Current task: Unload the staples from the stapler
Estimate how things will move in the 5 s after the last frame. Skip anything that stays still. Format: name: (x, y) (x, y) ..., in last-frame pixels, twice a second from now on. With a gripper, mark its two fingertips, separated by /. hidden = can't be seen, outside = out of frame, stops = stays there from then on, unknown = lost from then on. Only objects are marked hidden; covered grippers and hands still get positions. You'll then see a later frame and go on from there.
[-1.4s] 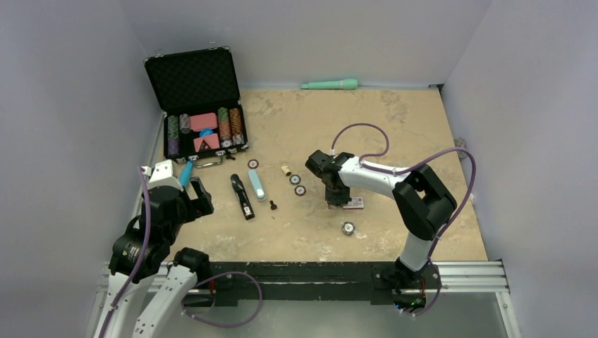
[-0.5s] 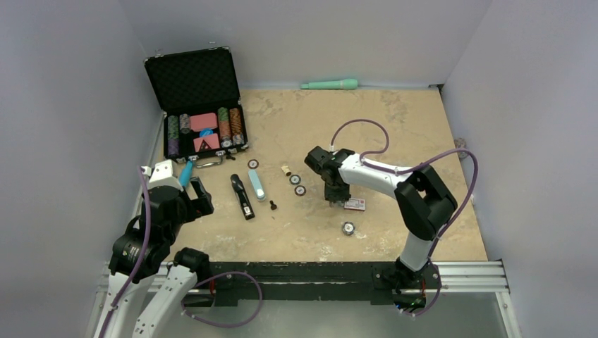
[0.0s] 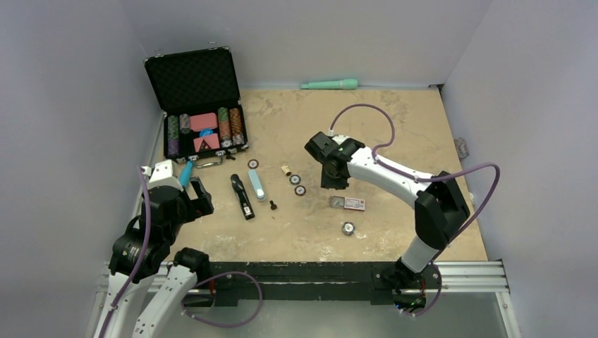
robot's left gripper: (179, 202)/(209, 195) (183, 202)/(213, 195) (197, 199)/(226, 196) (254, 201)/(265, 202) (291, 194)/(293, 194) (305, 193)/(305, 193) (317, 195)/(317, 195) (321, 202)/(321, 202) (326, 203)/(326, 203) stops
robot's right gripper: (330, 186)/(337, 187) (338, 187)/(355, 190) (356, 190)/(378, 199) (378, 191)/(388, 198) (376, 207)/(378, 208) (375, 208)/(375, 208) (374, 206)/(374, 206) (371, 203)/(371, 203) (367, 201)/(367, 201) (365, 200)/(366, 200) (362, 200)/(362, 200)

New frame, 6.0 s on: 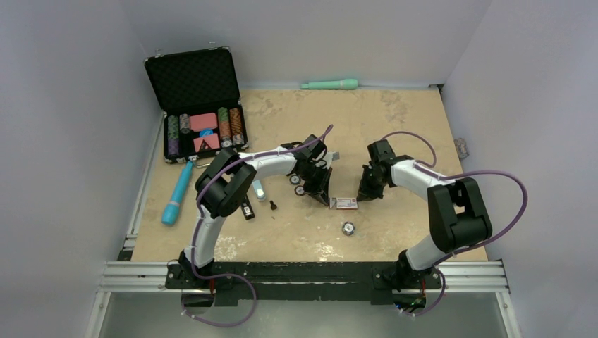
robot's left gripper: (328, 204)/(328, 204) (329, 203)/(329, 203) (330, 203)/(330, 203) (330, 203)/(330, 203) (330, 203)/(330, 203) (318, 207)/(321, 207) (288, 203)/(301, 207) (245, 209)/(262, 214) (223, 208)/(244, 215) (218, 207)/(243, 214) (217, 206)/(244, 214)
robot's right gripper: (358, 199)/(358, 199) (357, 200)/(357, 200) (355, 200)/(355, 200) (352, 199)/(353, 199) (350, 199)/(351, 199) (349, 200)/(350, 200) (340, 180)/(356, 183) (314, 176)/(333, 175) (273, 177)/(292, 171) (260, 180)/(285, 169) (329, 159)/(344, 161)

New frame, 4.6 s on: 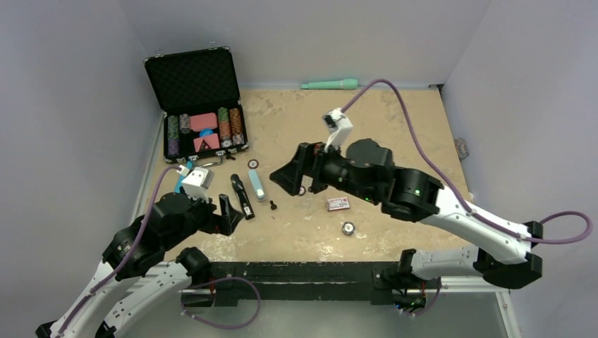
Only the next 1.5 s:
robot's right gripper: (271, 174)/(296, 166) (332, 163)/(346, 165) (319, 190)/(333, 193) (309, 203)/(327, 211)

